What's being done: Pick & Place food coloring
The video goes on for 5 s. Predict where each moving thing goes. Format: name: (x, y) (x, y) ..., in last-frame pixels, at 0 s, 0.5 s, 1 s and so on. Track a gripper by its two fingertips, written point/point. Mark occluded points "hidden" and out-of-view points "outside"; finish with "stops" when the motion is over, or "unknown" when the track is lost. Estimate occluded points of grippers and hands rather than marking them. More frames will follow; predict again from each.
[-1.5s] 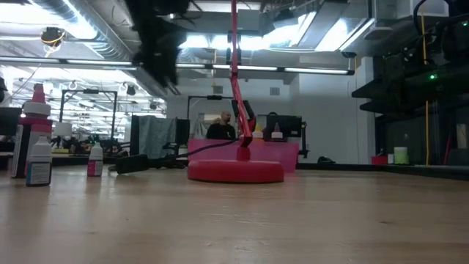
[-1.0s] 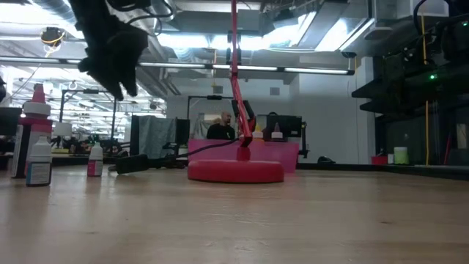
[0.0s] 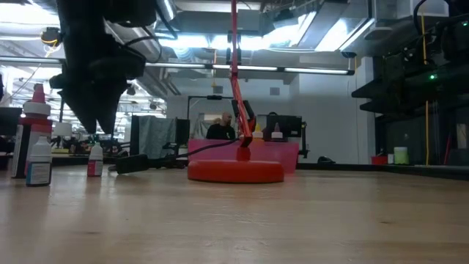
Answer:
small pink-label dropper bottle: (95, 160) (96, 159) (96, 158) (96, 158) (114, 92) (132, 82) (168, 106) (185, 120) hidden hidden hidden
robot's left gripper: (94, 133)/(109, 133) (94, 154)/(110, 157) (95, 157)/(108, 159) (96, 155)/(100, 155) (113, 93)/(116, 93) (132, 84)/(134, 84) (168, 107)/(168, 107) (193, 125)/(193, 125) (197, 140)/(198, 140) (197, 153)/(197, 153) (198, 152)/(199, 152)

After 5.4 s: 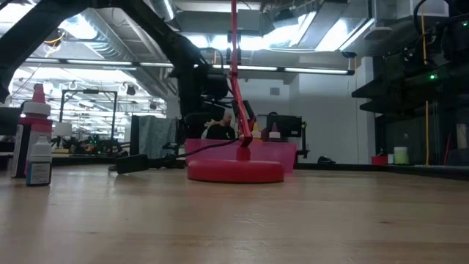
robot's left gripper: (195, 156)/(196, 157) (198, 151)/(201, 152) (183, 118)/(190, 118) (138, 98)/(145, 97) (111, 84)/(121, 79) (106, 75)/(113, 66) (125, 86)/(113, 70) (90, 128)/(65, 126) (67, 134)/(23, 135) (67, 153)/(20, 159) (55, 154)/(9, 158)

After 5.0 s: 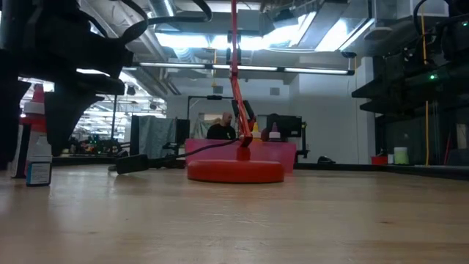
small blue-label dropper bottle: (40, 163) (45, 162) (59, 144) (125, 93) (154, 106) (183, 118) (200, 126) hidden hidden hidden hidden
robot's left gripper: (55, 154)/(9, 158) (54, 154)/(41, 155) (63, 138)/(53, 139) (133, 79)/(131, 77) (166, 93)/(168, 92) (195, 109)/(198, 108) (201, 127)/(203, 127) (209, 135)/(210, 136) (206, 155)/(206, 155) (204, 153)/(204, 155) (203, 137)/(204, 139)

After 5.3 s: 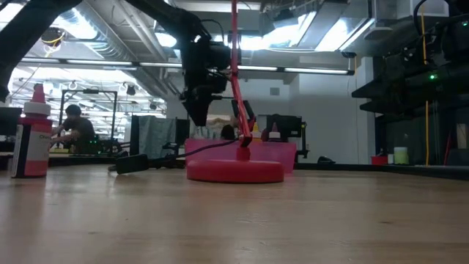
robot's left gripper: (198, 126)/(202, 126) (163, 91)/(172, 93) (111, 47)/(120, 44) (53, 61)/(59, 55) (12, 88)/(10, 83) outside outside outside outside outside outside

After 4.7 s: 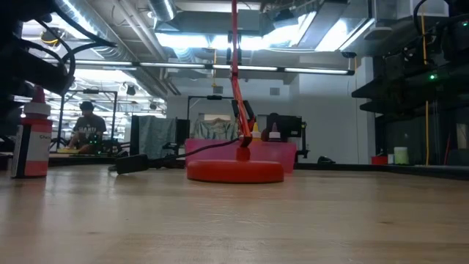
small dark dropper bottle: hidden hidden hidden hidden (116, 51) (148, 82) (181, 112) hidden hidden hidden hidden
robot's left gripper: outside outside outside (15, 63)/(12, 59) (118, 54)/(119, 52) (165, 104)/(167, 103) (186, 124)/(189, 123) (190, 132)/(193, 132) (191, 147)/(194, 147) (192, 153)/(196, 153) (191, 149)/(197, 149)

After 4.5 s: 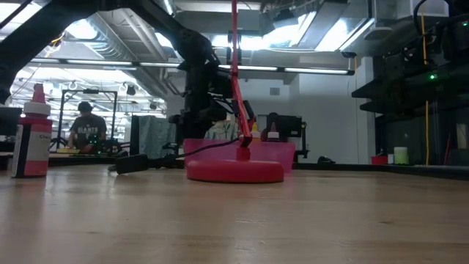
robot's left gripper: (192, 153)/(196, 153) (191, 149)/(197, 149) (187, 121)/(193, 120) (141, 64)/(146, 61) (106, 40)/(108, 30) (94, 54)/(104, 42) outside/(13, 64) outside outside outside outside

